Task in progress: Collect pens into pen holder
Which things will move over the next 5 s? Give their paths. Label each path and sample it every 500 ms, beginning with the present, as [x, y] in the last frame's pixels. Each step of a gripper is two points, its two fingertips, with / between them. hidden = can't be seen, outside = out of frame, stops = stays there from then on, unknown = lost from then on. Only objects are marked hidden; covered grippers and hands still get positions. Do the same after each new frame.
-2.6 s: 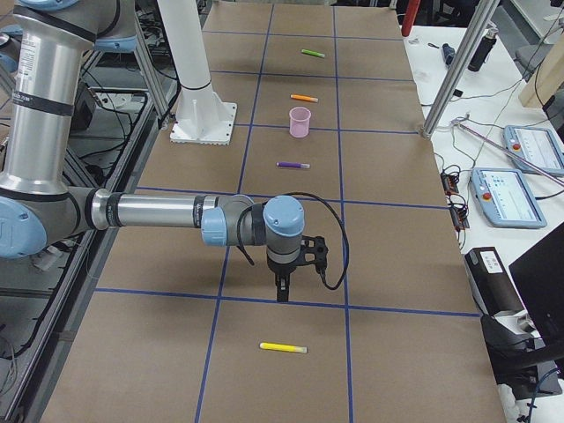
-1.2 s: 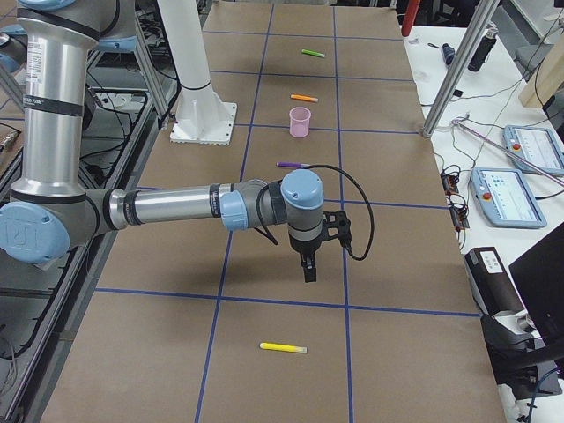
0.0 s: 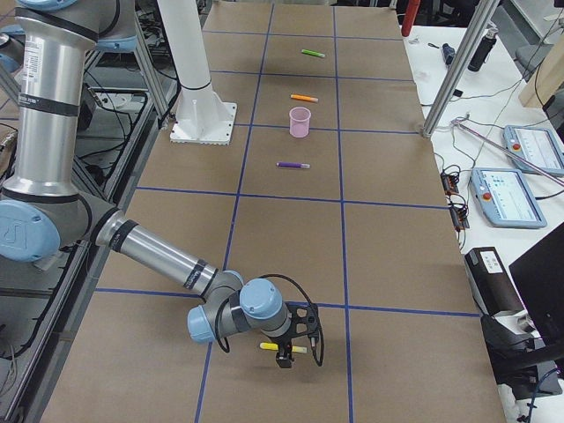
yellow pen: [283, 348] [283, 348] [283, 348] [283, 348] [283, 348] [283, 347] [299, 326] [318, 301] [322, 241] [325, 178] [328, 115]
robot's right gripper: [292, 327]/[291, 358] [296, 330]/[296, 355] [294, 335]/[294, 355] [294, 341]/[294, 357] [295, 342]/[295, 352] [296, 344]/[296, 350] [304, 334]/[305, 339] [329, 296]/[330, 301] [352, 218]/[354, 222] [354, 148]/[356, 151] [335, 107]/[337, 110]

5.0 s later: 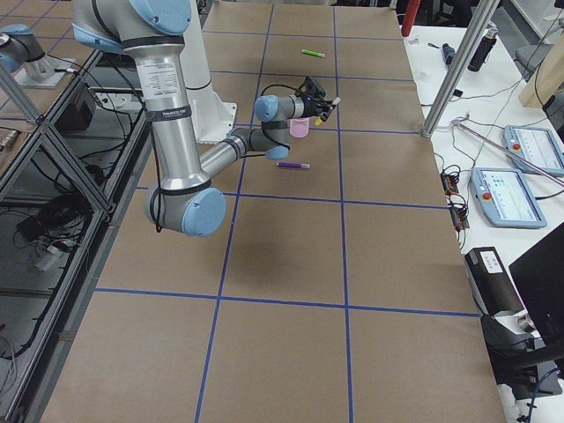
yellow pen: [328, 111] [317, 109] [306, 107] [302, 109] [302, 114] [302, 118] hidden hidden hidden hidden hidden
robot's left gripper: outside outside/[323, 2] outside/[323, 2] outside/[323, 2] outside/[323, 4] [327, 14]/[319, 20] [325, 31]/[319, 40] [328, 47]/[323, 55] [325, 52]/[322, 56] [322, 54]/[320, 57] [319, 55]/[318, 57]
robot's right gripper: [333, 105]/[335, 108] [313, 92]/[315, 95] [307, 98]/[309, 101] [305, 97]/[308, 102] [308, 81]/[317, 92] [328, 83]/[336, 95] [343, 108]/[350, 128] [350, 134]/[358, 154] stops

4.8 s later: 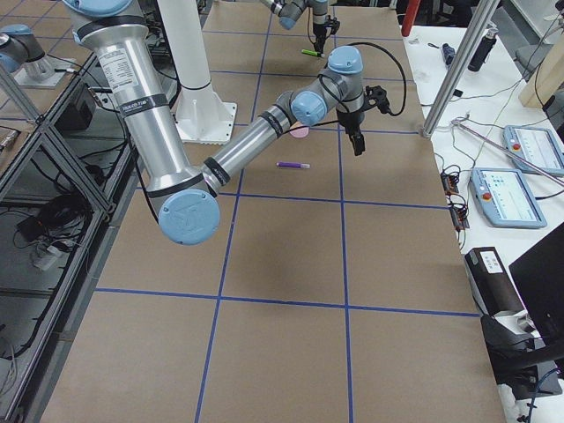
green pen: [313, 53] [314, 52] [316, 51] [318, 52] [321, 57] [323, 61] hidden hidden hidden hidden hidden
robot's left gripper: [321, 55]/[319, 58] [319, 55]/[317, 57] [319, 55]/[318, 57] [327, 52]/[326, 53] [331, 53]/[329, 53] [322, 76]/[319, 76] [316, 101]/[313, 101] [314, 105]/[307, 106] [317, 99]/[300, 102] [322, 82]/[306, 88] [323, 53]/[310, 59]
robot's right gripper: [349, 134]/[358, 154] [349, 134]/[358, 154] [349, 134]/[358, 154] [349, 134]/[358, 154] [351, 140]/[361, 160] [349, 144]/[361, 165] [350, 145]/[361, 166] [350, 146]/[361, 167] [350, 146]/[361, 166] [350, 143]/[360, 164] [342, 136]/[349, 156]

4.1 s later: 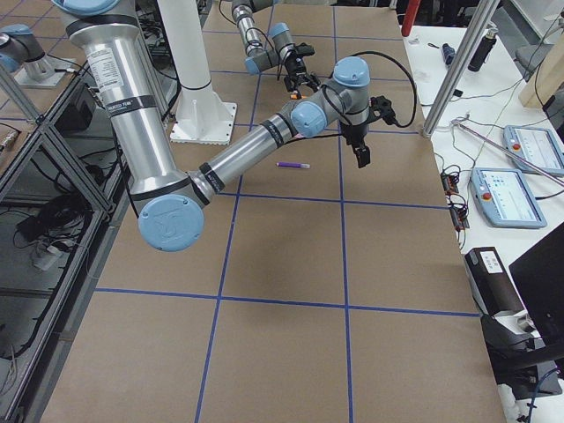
robot's left gripper: [318, 97]/[301, 101] [323, 77]/[308, 83] [323, 49]/[310, 56] [319, 39]/[309, 48] stops
robot's right gripper: [350, 145]/[361, 166] [349, 142]/[358, 163] [340, 135]/[346, 155] [322, 137]/[323, 155] [305, 148]/[303, 163] [299, 154]/[297, 168] [296, 161]/[296, 168] stops

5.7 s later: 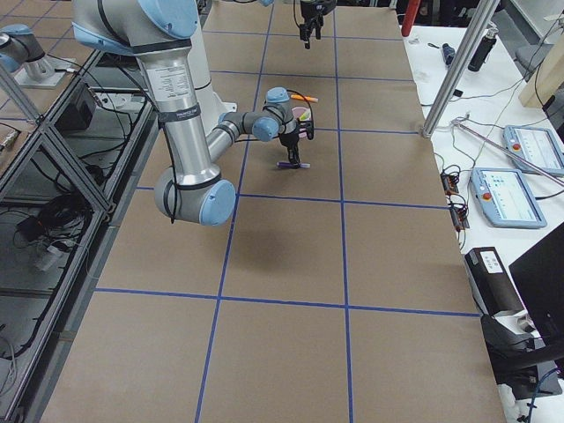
purple pen: [293, 165] [293, 165] [303, 149] [314, 132] [317, 117] [310, 104] [305, 109] [302, 117] stops
robot's left gripper: [318, 41]/[308, 50] [318, 41]/[308, 50] [318, 41]/[308, 50] [318, 41]/[308, 50] [320, 44]/[310, 52] [323, 47]/[313, 56] [323, 48]/[313, 57] [323, 48]/[313, 57] [323, 49]/[313, 58] [315, 63]/[308, 72] [315, 79]/[309, 90]
robot's right gripper: [298, 163]/[298, 168] [298, 164]/[298, 168] [299, 162]/[299, 165] [314, 139]/[314, 141] [323, 108]/[323, 111] [314, 100]/[314, 103] [309, 102]/[309, 105] [309, 104]/[309, 107] [309, 91]/[310, 105] [329, 104]/[329, 120] [342, 123]/[344, 141]

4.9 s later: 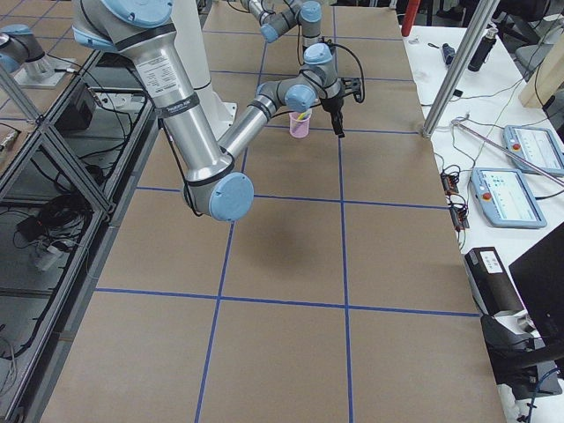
robot's left gripper: [314, 76]/[308, 86] [314, 87]/[309, 97] [312, 94]/[307, 103] [312, 99]/[309, 104] [311, 100]/[310, 102] [314, 93]/[313, 95] [318, 88]/[316, 88] [310, 93]/[307, 93] [310, 98]/[307, 98] [313, 100]/[307, 102] [318, 94]/[302, 98]
robot's right gripper: [340, 119]/[342, 136] [344, 130]/[347, 148] [344, 134]/[348, 152] [344, 134]/[348, 152] [343, 133]/[348, 151] [343, 133]/[347, 152] [342, 134]/[347, 152] [343, 134]/[348, 152] [344, 133]/[348, 152] [344, 133]/[348, 151] [347, 140]/[354, 160]

